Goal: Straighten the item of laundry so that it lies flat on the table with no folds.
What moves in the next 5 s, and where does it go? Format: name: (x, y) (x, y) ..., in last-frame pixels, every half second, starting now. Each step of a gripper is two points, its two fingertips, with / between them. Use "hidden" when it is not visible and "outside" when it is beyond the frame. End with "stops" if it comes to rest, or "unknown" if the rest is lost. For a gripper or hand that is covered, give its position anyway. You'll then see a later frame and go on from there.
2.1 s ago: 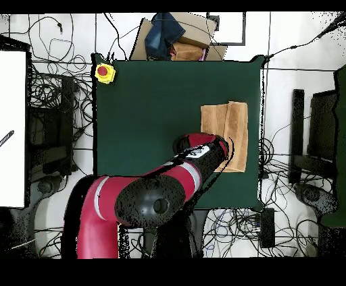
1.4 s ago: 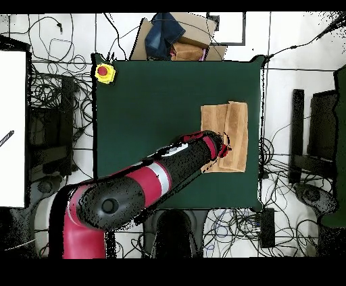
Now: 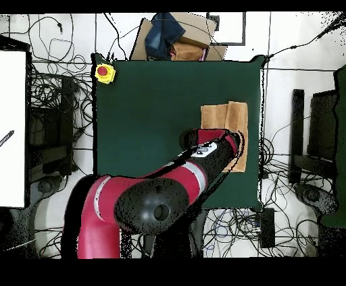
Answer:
robot gripper: (227, 154)/(229, 145) (224, 154)/(225, 146) (222, 154)/(223, 146) (226, 155)/(227, 146) (229, 154)/(230, 145) (229, 152)/(230, 144) (228, 150)/(229, 145) (228, 149)/(229, 146) (227, 149)/(228, 146) (221, 148)/(221, 144) (208, 146)/(208, 142)

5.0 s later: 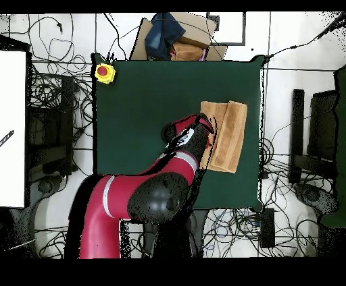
tan towel: (219, 136) (219, 136) (218, 136) (215, 135) (209, 134) (209, 134) (209, 134) (209, 134) (209, 134) (207, 132) (197, 129)
robot gripper: (208, 146)/(208, 142) (209, 146)/(209, 141) (211, 145)/(211, 140) (206, 144)/(205, 139) (199, 142)/(198, 138) (200, 142)/(199, 136) (204, 142)/(203, 135) (208, 141)/(207, 133) (206, 139)/(203, 133) (202, 138)/(200, 133) (191, 135)/(190, 130)

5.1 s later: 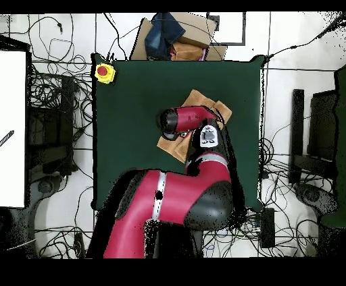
tan towel: (195, 128) (195, 128) (195, 128) (193, 127) (188, 123) (177, 114) (173, 115) (173, 118) (175, 122) stops
robot gripper: (189, 134)/(188, 130) (187, 135)/(185, 130) (184, 135)/(182, 130) (180, 133)/(178, 129) (173, 129)/(171, 125) (161, 120)/(159, 116) (160, 128)/(159, 124) (177, 149)/(176, 145) (191, 160)/(190, 156) (199, 167)/(195, 162) (202, 171)/(194, 163)

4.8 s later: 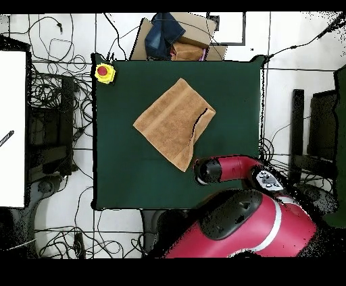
robot gripper: (203, 172)/(195, 164) (201, 169)/(193, 161) (192, 159)/(184, 151) (188, 145)/(182, 138) (188, 138)/(183, 130) (187, 137)/(182, 129) (181, 130)/(175, 121) (165, 129)/(159, 121) (163, 135)/(157, 127) (166, 134)/(160, 126) (180, 136)/(174, 128)

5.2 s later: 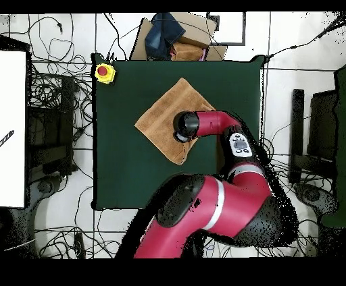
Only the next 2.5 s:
robot gripper: (188, 138)/(182, 130) (194, 139)/(187, 131) (192, 138)/(185, 130) (190, 134)/(183, 126) (188, 127)/(181, 119) (184, 124)/(177, 116)

